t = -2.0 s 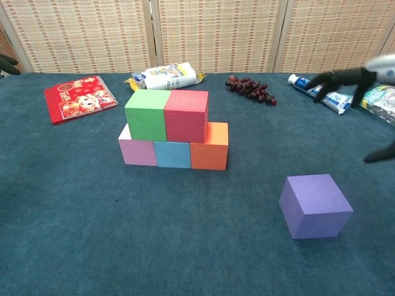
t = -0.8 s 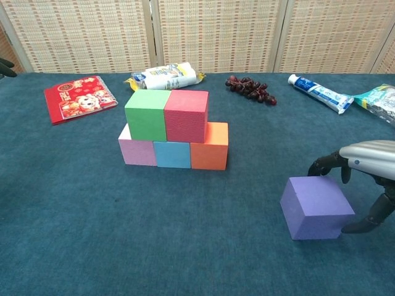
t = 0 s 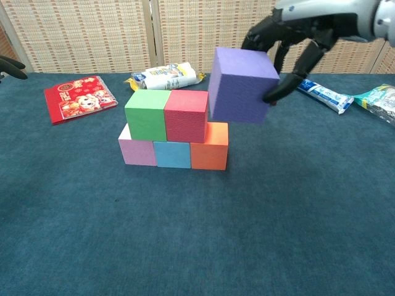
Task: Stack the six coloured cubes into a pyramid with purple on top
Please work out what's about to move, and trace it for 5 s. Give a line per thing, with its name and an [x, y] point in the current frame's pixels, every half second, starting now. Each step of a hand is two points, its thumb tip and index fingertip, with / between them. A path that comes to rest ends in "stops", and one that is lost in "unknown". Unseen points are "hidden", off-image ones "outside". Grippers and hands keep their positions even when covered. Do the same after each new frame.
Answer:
purple cube: [242, 85] [174, 67] [159, 75] [166, 78] stops
left robot hand: [0, 129]/[27, 78] [0, 131]/[22, 79] [0, 136]/[16, 85] [0, 136]/[19, 85] [0, 136]/[19, 86] [0, 137]/[17, 86] [0, 138]/[15, 87] stops
right robot hand: [264, 99]/[242, 53] [188, 75]/[183, 40] [171, 81]/[168, 49] [178, 84]/[173, 52] [178, 84]/[175, 53] [175, 84]/[174, 53] [173, 83]/[173, 51] [172, 82]/[173, 51] [171, 84]/[172, 53] [173, 85]/[174, 54] [177, 90]/[169, 44]

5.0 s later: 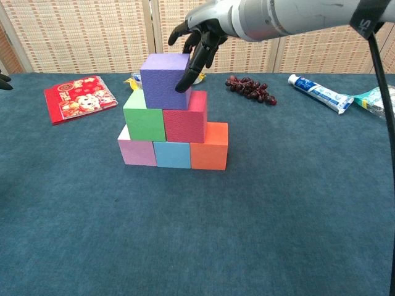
left robot hand: [0, 139]/[13, 88] [0, 144]/[23, 98] [39, 157]/[65, 118] [61, 166]/[88, 119] [66, 175]/[96, 127] [78, 171]/[106, 124] [84, 171]/[113, 123] [90, 170]/[118, 123] [95, 170]/[124, 124] [100, 171]/[128, 125] [103, 173]/[130, 125]
right robot hand: [177, 90]/[169, 44] [194, 72]/[184, 22] [282, 95]/[260, 38] [281, 157]/[252, 102] [272, 181]/[244, 121] [255, 183]/[231, 121] [247, 179]/[226, 119] [238, 178]/[218, 120] [232, 178]/[212, 120] [227, 178]/[208, 120] [222, 179]/[204, 120]

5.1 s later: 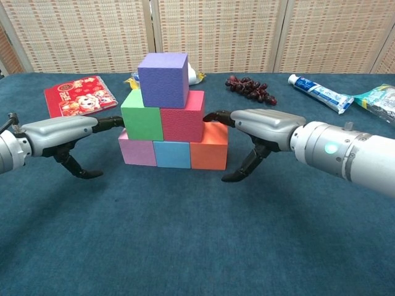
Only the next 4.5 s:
left robot hand: [103, 173]/[131, 125] [100, 173]/[128, 126] [75, 173]/[102, 126] [69, 176]/[93, 135] [88, 178]/[112, 143] [100, 180]/[124, 144] [105, 181]/[130, 144] [107, 181]/[131, 144] [103, 186]/[124, 139] [70, 171]/[96, 121]
right robot hand: [222, 179]/[203, 120] [230, 179]/[210, 121] [266, 186]/[243, 128] [279, 197]/[255, 140] [266, 199]/[244, 144] [256, 199]/[235, 144] [249, 200]/[228, 145] [245, 201]/[225, 146] [252, 200]/[231, 144] [315, 173]/[289, 113]

